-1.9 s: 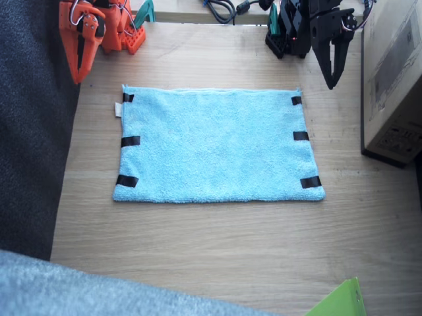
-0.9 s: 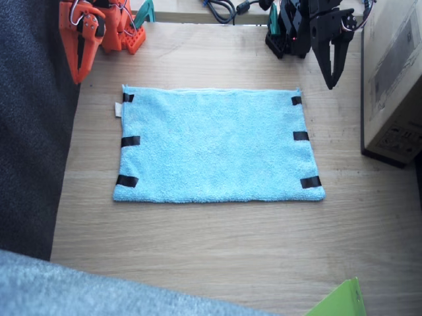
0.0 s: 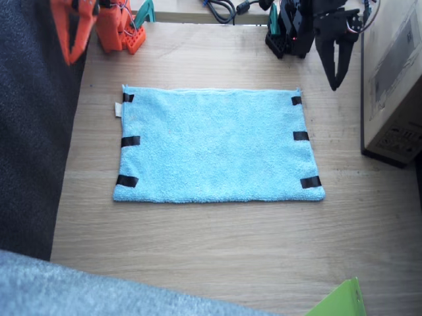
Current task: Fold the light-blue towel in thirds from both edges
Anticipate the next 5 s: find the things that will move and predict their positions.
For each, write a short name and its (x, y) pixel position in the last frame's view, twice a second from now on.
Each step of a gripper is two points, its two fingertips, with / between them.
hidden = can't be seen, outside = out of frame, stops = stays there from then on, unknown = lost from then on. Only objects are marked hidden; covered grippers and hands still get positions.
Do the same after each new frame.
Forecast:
left gripper: (68, 65)/(72, 63) (95, 111)/(111, 110) (106, 119)/(122, 116) (117, 126)/(133, 122) (119, 128)/(133, 124) (120, 130)/(134, 126) (120, 130)/(134, 126) (120, 130)/(134, 126) (120, 130)/(134, 126) (124, 129)/(133, 126) (126, 127)/(134, 123)
right gripper: (334, 91)/(338, 88) (337, 107)/(344, 105) (333, 111)/(343, 109) (328, 115)/(342, 113) (314, 116)/(328, 116) (304, 118)/(319, 119) (299, 121)/(314, 122) (296, 123)/(309, 124) (295, 124)/(306, 125) (295, 124)/(302, 122) (295, 124)/(302, 122)

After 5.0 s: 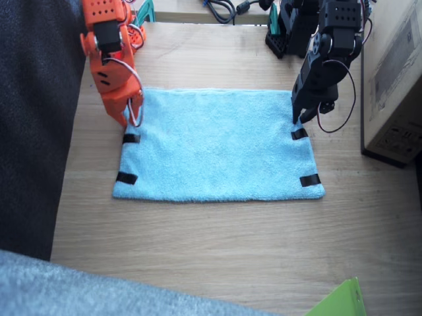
light-blue towel: (217, 144) (220, 144) (227, 143) (236, 143) (241, 143) (243, 142) (244, 142) (239, 141) (232, 141) (223, 143) (222, 142)
left gripper: (126, 127)/(134, 123) (136, 118)/(142, 114) (162, 114)/(166, 108) (185, 115)/(189, 109) (190, 119)/(196, 112) (168, 125)/(178, 117) (146, 132)/(160, 122) (122, 135)/(138, 127) (103, 132)/(121, 126) (95, 122)/(113, 117) (96, 114)/(115, 109)
right gripper: (295, 124)/(302, 122) (295, 124)/(302, 122) (295, 124)/(302, 122) (295, 124)/(302, 122) (295, 122)/(302, 121) (296, 118)/(303, 116) (296, 113)/(303, 112) (279, 106)/(286, 107) (258, 104)/(265, 106) (231, 107)/(237, 112) (219, 97)/(231, 115)

